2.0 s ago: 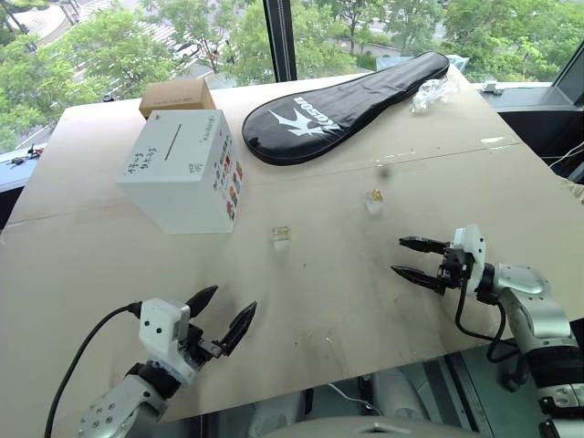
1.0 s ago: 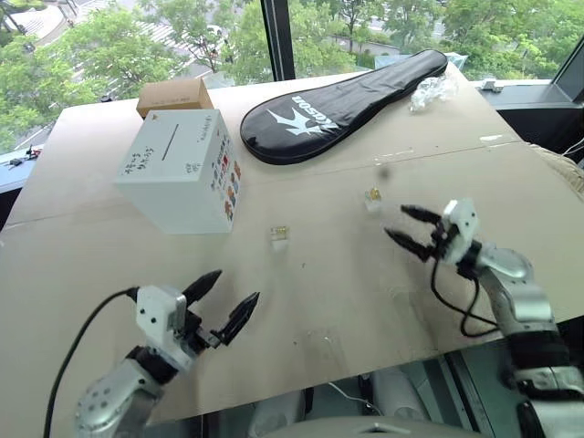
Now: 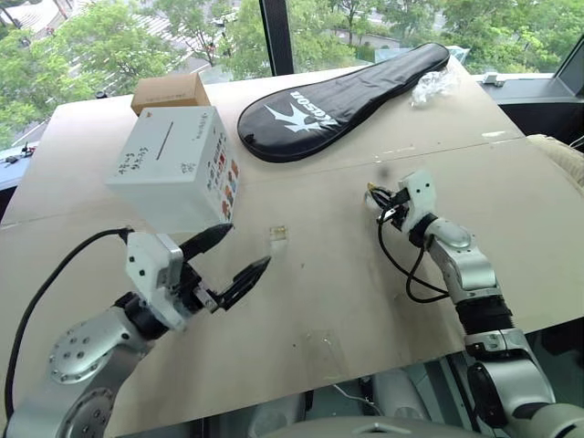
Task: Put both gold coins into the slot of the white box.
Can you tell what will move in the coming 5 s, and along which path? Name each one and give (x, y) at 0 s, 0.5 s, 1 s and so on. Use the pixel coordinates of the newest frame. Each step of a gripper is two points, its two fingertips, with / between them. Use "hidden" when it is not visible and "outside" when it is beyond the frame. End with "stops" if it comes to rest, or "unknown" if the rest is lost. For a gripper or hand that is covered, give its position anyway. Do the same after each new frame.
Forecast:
gold coin: (372, 189) (319, 187) (305, 193) (302, 199) (294, 187) (175, 128) (128, 128) (148, 141) (154, 147) hidden hidden
left gripper: (233, 224)/(271, 256) (259, 183)/(269, 186) (278, 184)/(284, 180) (289, 191)/(293, 188) (284, 181)/(287, 178) (167, 121)/(172, 120) (122, 119)/(128, 119) (144, 135)/(149, 135) (150, 140)/(155, 140) (154, 139)/(160, 139) (151, 141)/(167, 141)
right gripper: (370, 192)/(375, 188) (320, 191)/(324, 187) (306, 199)/(310, 195) (303, 204)/(306, 200) (306, 193)/(308, 185) (331, 185)/(335, 162) (330, 172)/(335, 145) (332, 167)/(339, 141) stops

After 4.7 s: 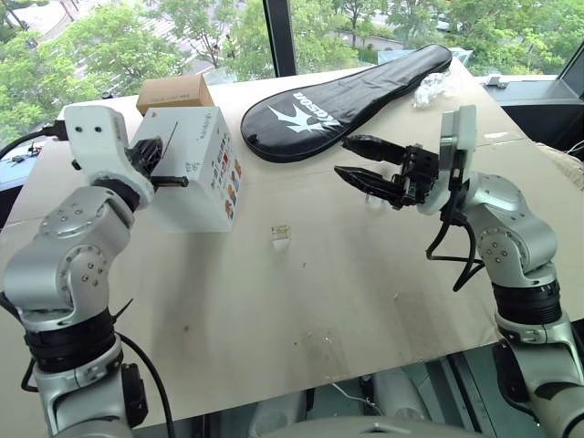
gold coin: (280, 231) (280, 231) (278, 231) (270, 232) (270, 232) (261, 197) (252, 163) (242, 153) (230, 151) (180, 140) (127, 134)
left gripper: (156, 139)/(162, 139) (148, 143)/(170, 142) (137, 141)/(172, 141) (131, 172)/(162, 183) (145, 266)/(170, 286) (162, 213)/(177, 223) (179, 161)/(184, 160) (211, 147)/(209, 140) (221, 152)/(223, 148) (176, 143)/(181, 141) (125, 136)/(130, 136)
right gripper: (334, 168)/(341, 141) (332, 168)/(341, 140) (327, 173)/(336, 146) (300, 205)/(308, 182) (267, 242)/(274, 221) (259, 201)/(265, 188) (252, 160)/(256, 155) (242, 147)/(246, 145) (230, 145)/(234, 142) (247, 148)/(263, 129) (279, 155)/(294, 113)

